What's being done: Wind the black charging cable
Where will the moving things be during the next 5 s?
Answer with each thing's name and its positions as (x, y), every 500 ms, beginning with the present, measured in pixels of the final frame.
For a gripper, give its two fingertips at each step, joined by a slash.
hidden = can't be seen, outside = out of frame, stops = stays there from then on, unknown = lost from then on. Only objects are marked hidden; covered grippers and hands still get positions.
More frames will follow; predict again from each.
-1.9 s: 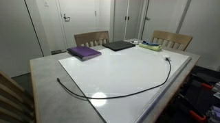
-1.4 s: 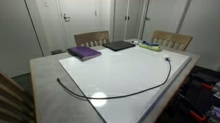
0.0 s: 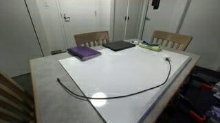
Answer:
gripper: (154, 9)/(153, 6) (144, 13)/(140, 12) (135, 20)/(132, 20) (134, 20)/(131, 20) (125, 25)/(120, 25) (110, 33)/(103, 34) (96, 45)/(88, 48) (89, 53)/(79, 58) (87, 54)/(77, 59) (79, 57)/(67, 65) (80, 65)/(67, 76)

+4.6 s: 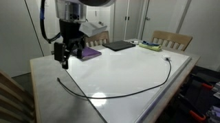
gripper: (78, 58)/(66, 68) (81, 65)/(68, 76) (79, 68)/(66, 81) (81, 75)/(68, 89) (76, 79)/(61, 92) (73, 84)/(57, 98) (73, 84)/(58, 98) (74, 84)/(59, 97) (73, 85)/(61, 95) (70, 86)/(67, 89) (69, 87)/(68, 88)

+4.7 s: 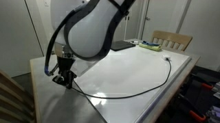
black charging cable: (127, 97) (126, 95) (126, 87) (129, 87) (129, 90) (130, 92) (130, 93) (131, 93) (132, 93) (131, 92) (132, 90)
gripper: (69, 87)/(68, 88) (68, 84)/(67, 85) (74, 59)/(73, 59) (89, 45)/(88, 46) (94, 46)/(94, 46) (107, 51)/(107, 51) (113, 52)/(113, 53) (119, 53)/(118, 53) (129, 59)/(128, 59) (133, 61)/(133, 61) (136, 60)/(136, 60)

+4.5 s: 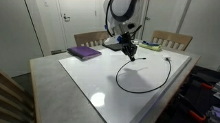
black charging cable: (131, 92) (132, 90) (132, 88) stops
gripper: (133, 61)/(133, 61) (137, 60)/(136, 59) (140, 61)/(140, 61) (142, 60)/(140, 60) (145, 53)/(137, 52) (150, 49)/(138, 50) (150, 49)/(138, 50) (151, 49)/(139, 49) (154, 47)/(142, 47) (159, 46)/(147, 48) (160, 46)/(148, 48)

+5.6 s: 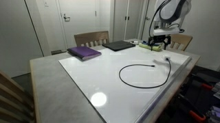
white power adapter: (166, 58) (166, 58) (166, 58) (166, 58) (166, 58) (166, 58) (166, 58) (166, 58) (163, 57) (158, 56) (148, 55)
gripper: (164, 49)/(152, 50) (170, 49)/(158, 50) (174, 49)/(162, 50) (175, 53)/(163, 54) (176, 55)/(164, 56) (174, 56)/(163, 57) (173, 57)/(162, 57) (171, 59)/(162, 59) (167, 58)/(161, 59) (162, 56)/(157, 57) (148, 55)/(145, 57)

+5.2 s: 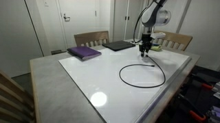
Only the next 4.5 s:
black charging cable: (133, 86) (133, 86) (133, 85) (133, 85) (132, 85) (131, 85) (130, 85) (129, 85) (128, 85) (128, 85)
white power adapter: (144, 55) (144, 56) (141, 55) (131, 54) (126, 54) (123, 55) (119, 57) (118, 59) (116, 61) (115, 61)
gripper: (146, 55)/(143, 57) (146, 56)/(143, 57) (142, 54)/(140, 56) (130, 54)/(130, 56) (127, 54)/(127, 56) (121, 55)/(123, 58) (117, 57)/(120, 60) (116, 58)/(119, 61) (111, 59)/(116, 62) (113, 64)/(120, 65)

